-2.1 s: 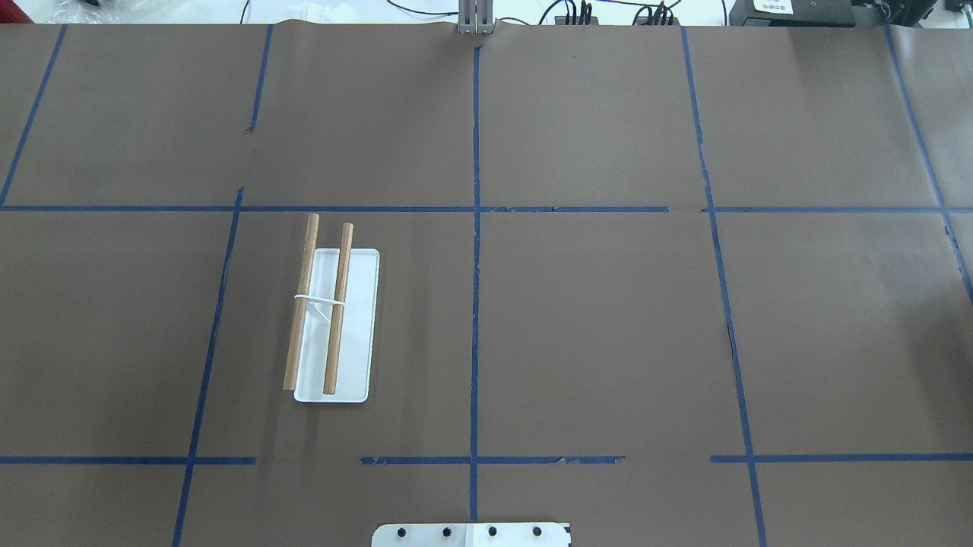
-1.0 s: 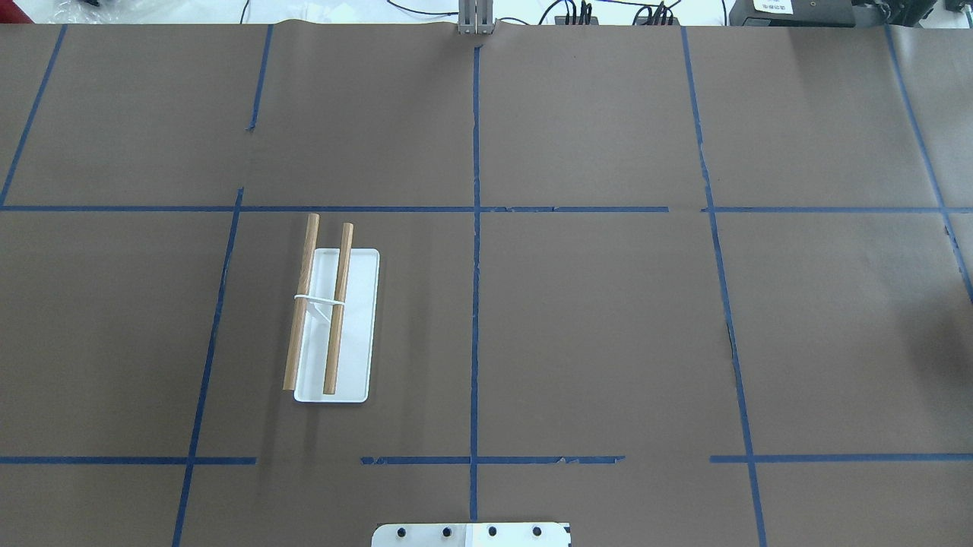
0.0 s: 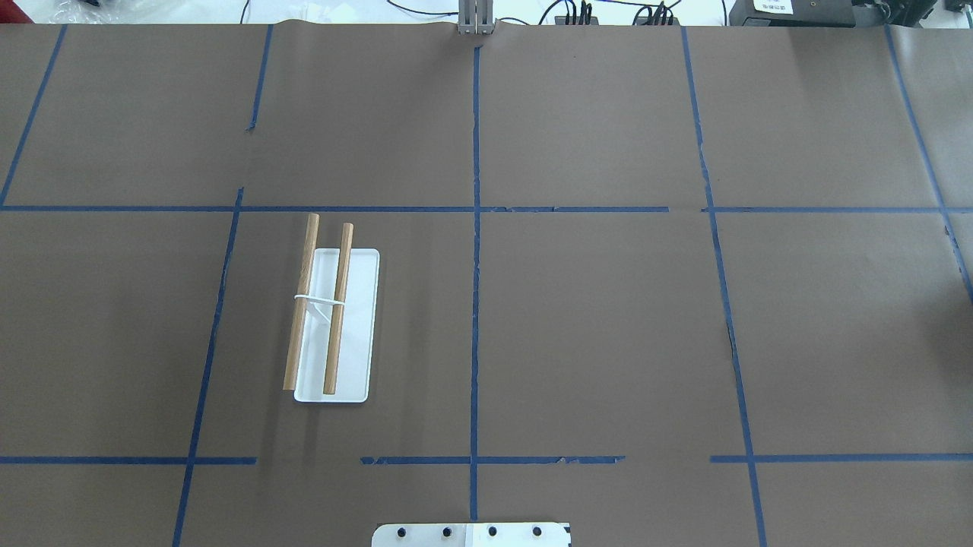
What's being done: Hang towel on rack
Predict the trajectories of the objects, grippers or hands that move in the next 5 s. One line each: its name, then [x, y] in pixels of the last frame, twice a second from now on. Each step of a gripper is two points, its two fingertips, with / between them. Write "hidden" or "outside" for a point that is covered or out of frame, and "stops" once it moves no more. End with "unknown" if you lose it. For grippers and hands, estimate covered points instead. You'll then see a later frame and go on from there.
purple towel: hidden hidden [965, 254] [946, 215] [830, 182] [700, 193] [582, 215] [506, 241] [471, 255] [468, 251] [467, 245]
robot's left gripper: outside outside outside outside outside [37, 72]/[89, 66] [226, 126]/[280, 92] [323, 177]/[371, 137] [371, 206]/[414, 164] [396, 221]/[437, 174] [408, 225]/[446, 178]
robot's right gripper: outside outside outside outside [874, 144]/[875, 143] [708, 160]/[709, 160] [601, 178]/[602, 177] [515, 216]/[516, 215] [484, 227]/[485, 226] [480, 222]/[481, 221] [479, 218]/[480, 216]

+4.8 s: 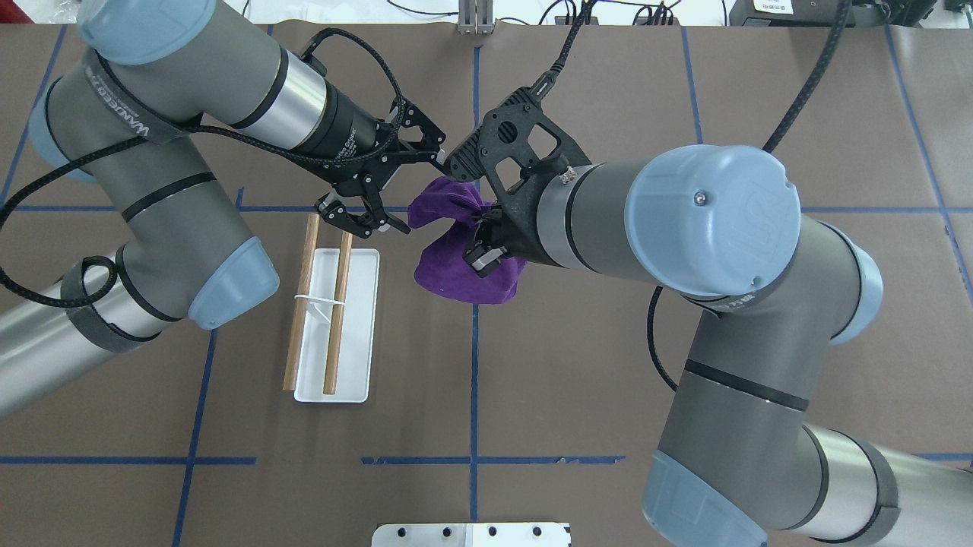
purple towel: [467, 245] [468, 246] [472, 245] [430, 259] [389, 273] [347, 287] [342, 291] stops
robot's left gripper: [405, 225]/[445, 176] [418, 218]/[442, 190] [431, 205]/[433, 203] [400, 213]/[401, 211] [341, 232]/[342, 230] [252, 264]/[254, 263] [213, 276]/[224, 272] [156, 259]/[204, 251] outside/[41, 211] outside outside
robot's right gripper: [479, 219]/[480, 218] [478, 216]/[480, 215] [483, 214]/[485, 213] [497, 239]/[529, 215] [572, 225]/[631, 193] [655, 188]/[712, 160] [716, 180]/[769, 148] [776, 177]/[831, 150] [931, 188]/outside outside outside

